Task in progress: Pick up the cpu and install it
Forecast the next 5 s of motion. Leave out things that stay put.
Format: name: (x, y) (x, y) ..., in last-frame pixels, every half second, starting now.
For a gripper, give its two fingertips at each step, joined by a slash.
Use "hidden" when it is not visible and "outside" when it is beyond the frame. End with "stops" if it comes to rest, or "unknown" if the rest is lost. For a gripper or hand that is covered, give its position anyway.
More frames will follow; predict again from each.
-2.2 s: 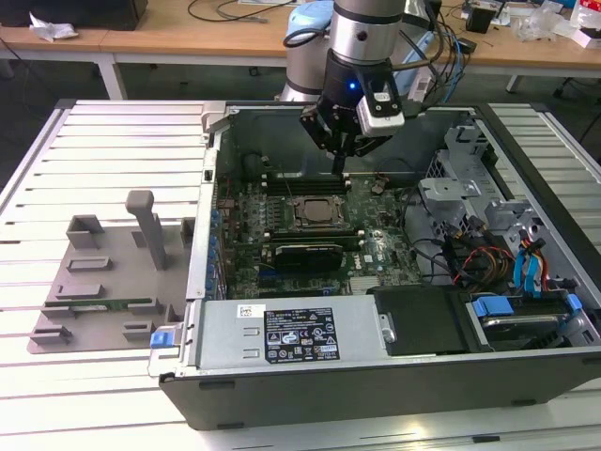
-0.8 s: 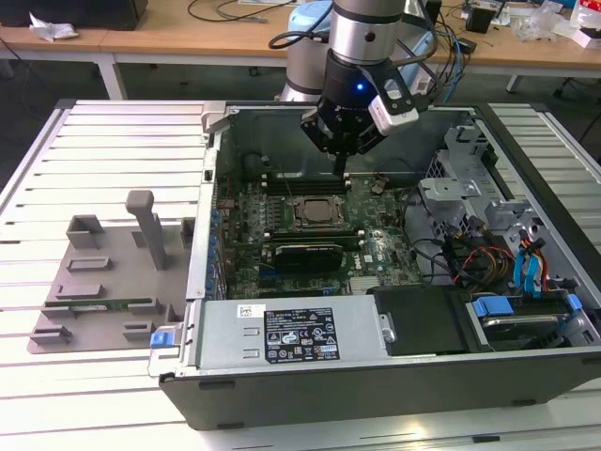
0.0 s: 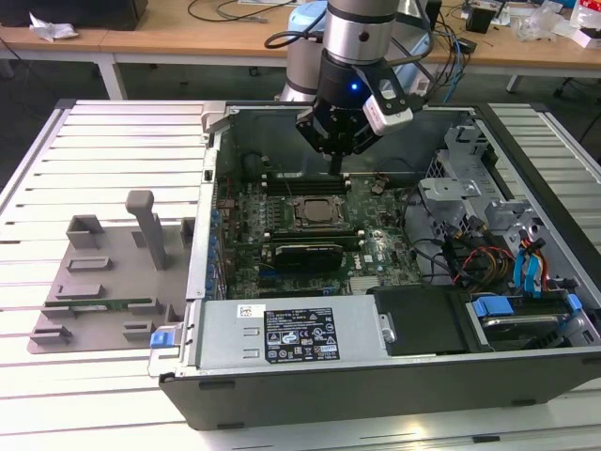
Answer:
gripper: (332, 178)/(332, 178) (330, 178)/(329, 178) (328, 178)/(328, 178) (327, 178)/(326, 178) (326, 178)/(326, 178) (325, 178)/(325, 178) (324, 178)/(324, 178) (321, 179)/(320, 179) (316, 179)/(316, 179) stops

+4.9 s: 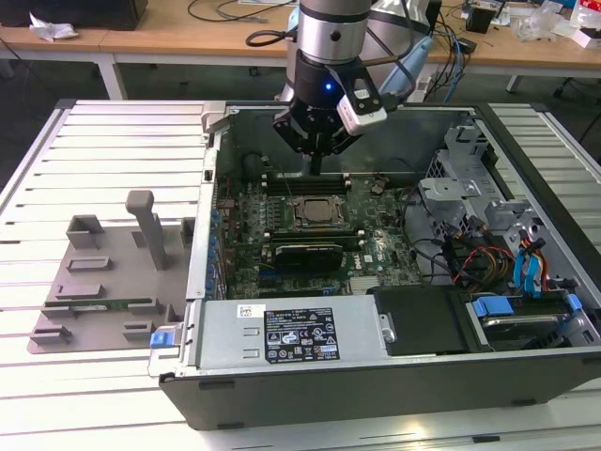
gripper: (314, 179)/(313, 179) (313, 179)/(312, 179) (310, 179)/(310, 179) (304, 179)/(303, 179) (296, 180)/(295, 180) (279, 182)/(279, 182) (272, 182)/(271, 182) stops

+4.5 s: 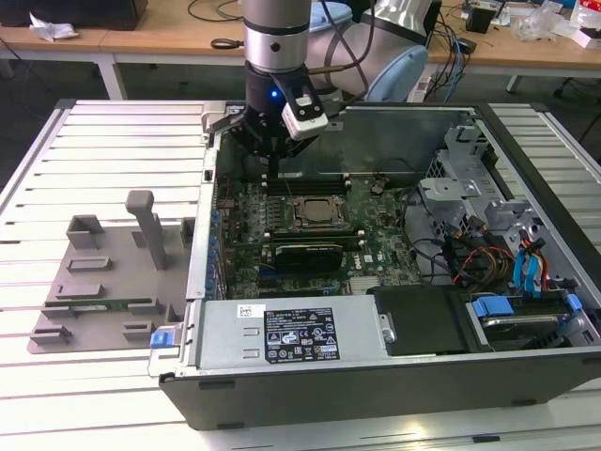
metal CPU socket lever: (286, 182) (286, 182) (287, 182) (289, 182) (290, 182) (293, 182) (301, 184) (313, 188) stops
gripper: (274, 180)/(274, 180) (274, 180)/(274, 180) (274, 176)/(274, 176) (280, 176)/(280, 176) (283, 176)/(282, 176) (286, 176)/(286, 176) (292, 176)/(292, 176) (296, 176)/(296, 176) (300, 176)/(299, 176) stops

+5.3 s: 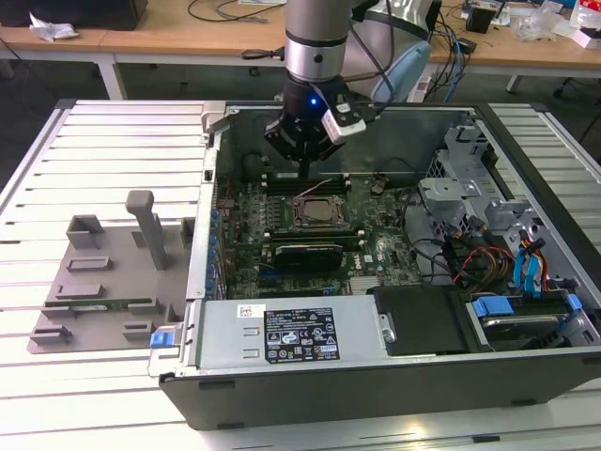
gripper: (303, 182)/(302, 182) (303, 186)/(302, 186) (307, 188)/(307, 188) (319, 192)/(319, 192) (322, 193)/(322, 193) (323, 195)/(323, 195) stops

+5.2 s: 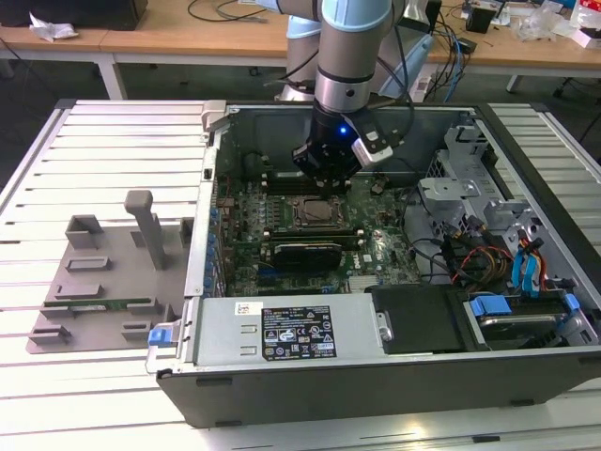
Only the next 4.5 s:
gripper: (325, 198)/(325, 198) (326, 198)/(325, 198) (330, 193)/(330, 193) (331, 187)/(331, 187) (331, 186)/(331, 186) (331, 186)/(331, 186) (332, 188)/(331, 188) (333, 194)/(332, 194) (334, 199)/(333, 199) (334, 202)/(334, 202)

